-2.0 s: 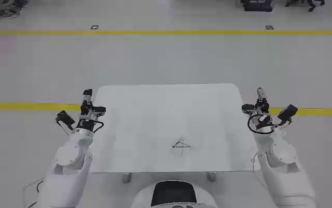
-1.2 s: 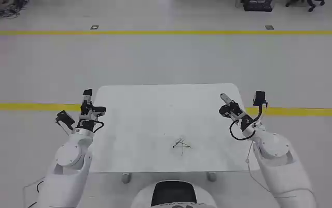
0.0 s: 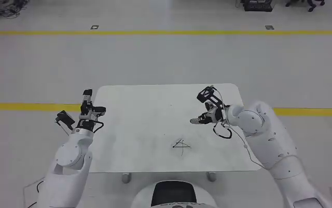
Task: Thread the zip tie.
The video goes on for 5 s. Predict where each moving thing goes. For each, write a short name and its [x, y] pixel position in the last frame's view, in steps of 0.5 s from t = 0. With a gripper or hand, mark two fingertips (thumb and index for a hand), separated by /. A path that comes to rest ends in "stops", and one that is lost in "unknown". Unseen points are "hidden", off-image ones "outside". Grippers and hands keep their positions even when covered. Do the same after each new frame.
robot's right gripper: [190, 123]/[207, 107] [185, 132]/[201, 113] [187, 144]/[195, 117] [186, 149]/[192, 122] [185, 154]/[190, 129] [184, 157]/[188, 131] [184, 158]/[186, 130] [182, 156]/[184, 133] [181, 150]/[182, 141] [181, 150]/[181, 144] [180, 150]/[181, 144]

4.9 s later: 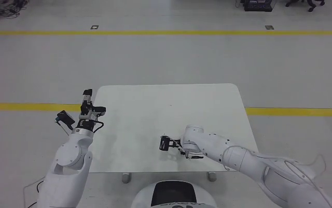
black zip tie: [182, 147] [182, 147] [181, 147] [181, 147] [181, 147] [181, 147] [181, 147] [180, 145] [182, 141] [184, 137] [186, 133]
robot's right gripper: [180, 150]/[181, 144] [180, 150]/[181, 145] [179, 149]/[180, 145] [178, 149]/[179, 143] [178, 150]/[180, 144] [179, 151]/[180, 146] [179, 150]/[180, 147] [178, 146]/[178, 146] [179, 143]/[179, 143] [183, 141]/[183, 141] [183, 136]/[183, 136]

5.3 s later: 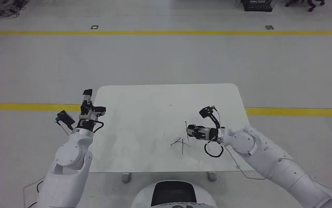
black zip tie: [187, 131] [188, 127] [189, 124] [190, 123] [192, 121] [194, 118] [192, 118] [191, 118] [190, 118] [186, 120] [182, 120]
robot's left gripper: [101, 108]/[88, 90] [101, 108]/[88, 90] [101, 108]/[88, 90] [101, 108]/[88, 90] [114, 107]/[110, 91] [133, 111]/[136, 99] [145, 110]/[158, 105] [154, 113]/[177, 127] [158, 112]/[179, 136] [166, 110]/[181, 139] [173, 110]/[183, 141]
robot's right gripper: [186, 130]/[186, 130] [186, 127]/[187, 127] [189, 121]/[189, 122] [189, 121]/[189, 121] [192, 119]/[192, 119] [193, 117]/[194, 117] [191, 116]/[191, 116] [191, 116]/[191, 116] [190, 117]/[189, 117] [185, 117]/[185, 117] [182, 119]/[182, 119]

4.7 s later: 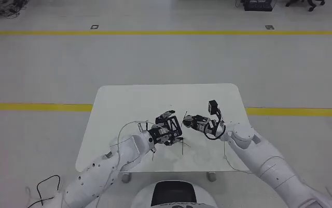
black zip tie: [184, 120] [181, 121] [180, 121] [180, 121] [180, 121] [179, 121] [179, 121] [179, 121] [179, 122] [178, 123] [174, 123]
robot's left gripper: [169, 109]/[182, 139] [176, 112]/[179, 143] [176, 112]/[177, 142] [177, 109]/[178, 139] [179, 110]/[179, 134] [179, 120]/[179, 124] [179, 121]/[179, 123] [179, 119]/[179, 124] [179, 120]/[179, 122] [179, 122]/[179, 122] [174, 120]/[174, 120]
robot's right gripper: [183, 118]/[183, 118] [181, 118]/[181, 118] [180, 118]/[180, 119] [179, 119]/[179, 119] [180, 118]/[180, 118] [180, 118]/[180, 118] [180, 118]/[180, 119] [181, 118]/[181, 118] [180, 119]/[180, 119] [181, 116]/[181, 122] [189, 110]/[188, 129]

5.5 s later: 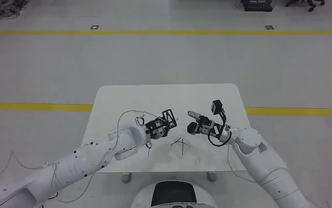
black zip tie: [170, 123] [171, 125] [168, 124] [172, 122] [172, 122] [174, 122] [175, 123] [178, 125] [181, 128] stops
robot's left gripper: [172, 122]/[172, 122] [170, 125]/[170, 125] [165, 125]/[165, 125] [168, 122]/[168, 122] [165, 121]/[165, 121] [168, 122]/[168, 122] [170, 122]/[170, 122] [171, 124]/[171, 124] [173, 127]/[173, 127] stops
robot's right gripper: [189, 111]/[188, 127] [195, 118]/[193, 129] [194, 120]/[192, 131] [200, 128]/[194, 136] [200, 128]/[193, 136] [202, 128]/[193, 137] [200, 128]/[191, 138] [200, 124]/[189, 135] [199, 122]/[187, 134] [202, 121]/[190, 133] [196, 124]/[188, 133]

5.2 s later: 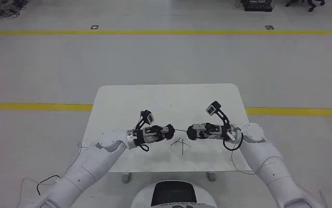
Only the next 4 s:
robot's right gripper: [194, 125]/[187, 133] [192, 126]/[187, 133] [192, 126]/[187, 132] [191, 127]/[187, 131] [190, 129]/[187, 132] stops

